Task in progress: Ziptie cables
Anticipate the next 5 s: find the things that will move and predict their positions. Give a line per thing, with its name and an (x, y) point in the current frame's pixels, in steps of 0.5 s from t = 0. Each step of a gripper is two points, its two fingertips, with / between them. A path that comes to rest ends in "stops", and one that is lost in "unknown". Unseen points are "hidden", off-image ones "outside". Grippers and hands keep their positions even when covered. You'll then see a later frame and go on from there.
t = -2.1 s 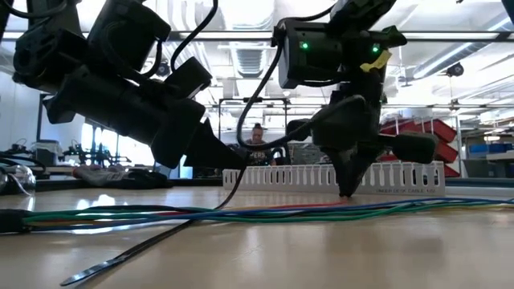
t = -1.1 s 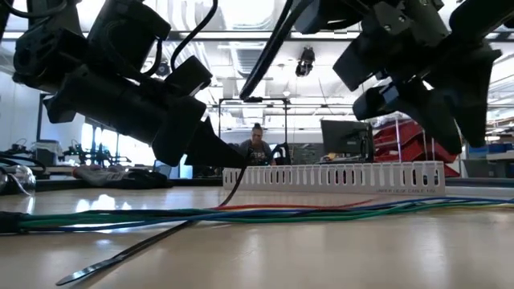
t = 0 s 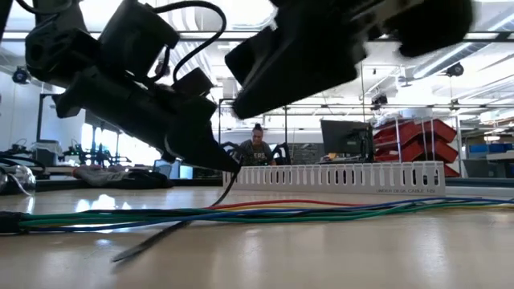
black zip tie: (193, 218) (179, 219) (165, 219) (133, 229) (239, 215) (302, 216) (364, 218) (390, 218) stops
left gripper: (239, 171)/(239, 166) (235, 177)/(237, 171) (231, 184)/(234, 177) (231, 183)/(234, 177) (232, 181)/(234, 177) (254, 176)/(257, 171) (275, 171)/(279, 165) (284, 177)/(294, 169) (284, 190)/(302, 178) (293, 173)/(318, 159) (289, 178)/(321, 168)
right gripper: (239, 116)/(236, 107) (197, 149)/(194, 138) (156, 181)/(152, 170) (67, 255)/(56, 238) (240, 245)/(232, 234) outside outside outside outside outside outside

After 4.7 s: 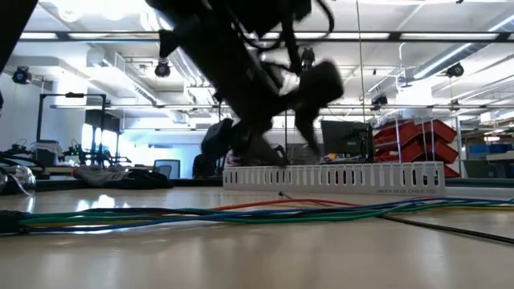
black zip tie: (390, 218) (390, 219) (390, 220) (391, 221) (400, 225) (418, 230) stops
left gripper: (287, 167)/(319, 156) (291, 185)/(322, 176) (294, 196)/(324, 189) (300, 197)/(314, 193) (304, 187)/(309, 184) (305, 162)/(312, 160) (299, 149)/(305, 146) (265, 141)/(269, 135) (220, 158)/(225, 153) (210, 172)/(216, 167) (201, 186)/(206, 181)
right gripper: outside outside (416, 197)/(485, 218) (443, 219)/(479, 234) (463, 235)/(474, 246) outside outside (393, 110)/(399, 117) (320, 146)/(332, 153) (320, 173)/(330, 177) (320, 199)/(328, 201)

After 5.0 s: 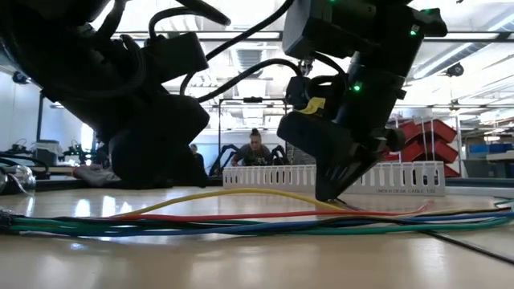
black zip tie: (419, 230) (425, 223) (432, 216) (438, 209) (436, 208) (435, 206) (434, 206) (433, 206) (433, 206) (431, 207) (428, 210)
multicolored cable bundle: (259, 222) (262, 224) (266, 226) stops
left gripper: (201, 186)/(206, 181) (243, 161)/(254, 153) (285, 135)/(301, 126) (327, 110)/(349, 99) (348, 113)/(359, 100) (370, 117)/(369, 102) (388, 120)/(379, 103) (390, 120)/(384, 107) (392, 121)/(389, 110) (393, 122)/(393, 114) (388, 127)/(390, 120)
right gripper: (320, 199)/(328, 201) (335, 173)/(342, 178) (351, 148)/(357, 155) (367, 122)/(372, 132) (368, 111)/(373, 122) (370, 100)/(375, 112) (371, 91)/(376, 104) (369, 89)/(374, 101) (367, 87)/(372, 99) (365, 85)/(371, 97) (364, 86)/(369, 97)

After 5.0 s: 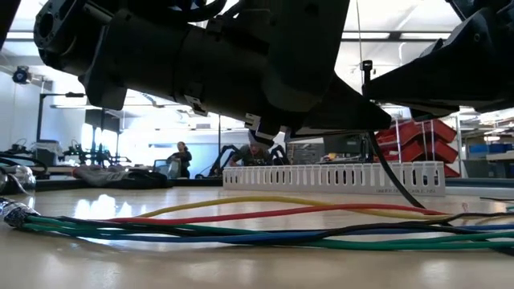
black zip tie: (428, 210) (421, 213) (414, 216) (407, 220) (402, 222) (399, 223) (398, 224) (398, 224) (398, 224) (403, 224) (412, 223)
left gripper: (388, 127)/(390, 120) (385, 138)/(388, 131) (383, 148)/(385, 142) (374, 161)/(377, 155) (359, 178)/(361, 171) (350, 190)/(352, 183) (347, 194)/(349, 187) (348, 195)/(350, 188) (349, 195)/(351, 188) (353, 188)/(355, 181) (359, 177)/(361, 171)

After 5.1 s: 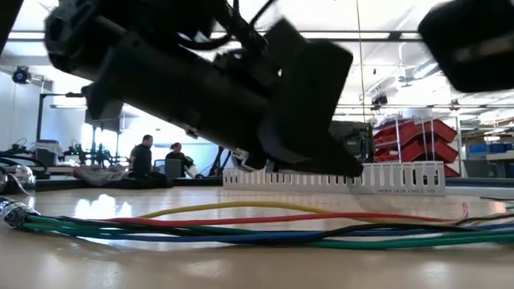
black zip tie: (414, 223) (447, 198) (427, 131) (411, 99) (407, 98) (402, 97) (396, 95) (390, 93) (380, 83) (364, 73) (340, 71)
multicolored cable bundle: (269, 230) (271, 228) (273, 211) (273, 201) (273, 199) (273, 197) (272, 196) (272, 195) (269, 187) (265, 179) (261, 174)
left gripper: (360, 175)/(362, 169) (375, 127)/(376, 118) (373, 79)/(375, 67) (369, 58)/(370, 45) (365, 55)/(367, 42) (361, 53)/(363, 39) (356, 55)/(359, 41) (352, 57)/(355, 44) (346, 60)/(350, 47) (335, 64)/(341, 52) (321, 68)/(327, 57)
right gripper: outside outside (387, 0)/(395, 5) (387, 1)/(393, 8) (386, 2)/(388, 12) (386, 4)/(384, 17) (379, 7)/(376, 20) (371, 10)/(367, 24) (363, 4)/(362, 10) (345, 0)/(344, 4) (318, 0)/(317, 7)

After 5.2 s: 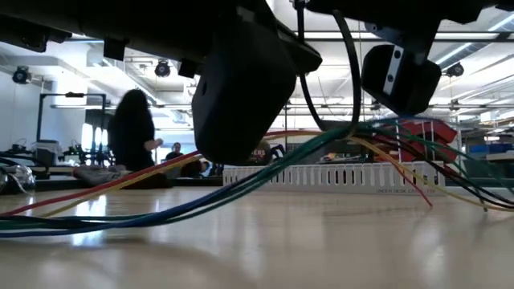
black zip tie: (329, 71) (322, 74) (315, 78) (309, 85) (302, 92) (296, 103) (292, 119) (291, 135) (290, 139) stops
multicolored cable bundle: (260, 172) (259, 172) (258, 173) (258, 178) (257, 183) (257, 191) (257, 202) (257, 210) stops
left gripper: (316, 68)/(321, 59) (312, 68)/(318, 57) (308, 69)/(313, 58) (299, 77)/(305, 66) (291, 84)/(296, 74) (288, 88)/(293, 77) (288, 98)/(293, 87) (290, 114)/(295, 105) (292, 118)/(297, 108) stops
right gripper: (306, 0)/(307, 7) (297, 4)/(298, 13) (290, 8)/(291, 20) (288, 17)/(291, 29) (287, 25)/(290, 38) (296, 35)/(297, 57) (321, 29)/(314, 66) (350, 7)/(334, 52) (358, 6)/(342, 45) (356, 7)/(341, 43) (330, 12)/(327, 43)

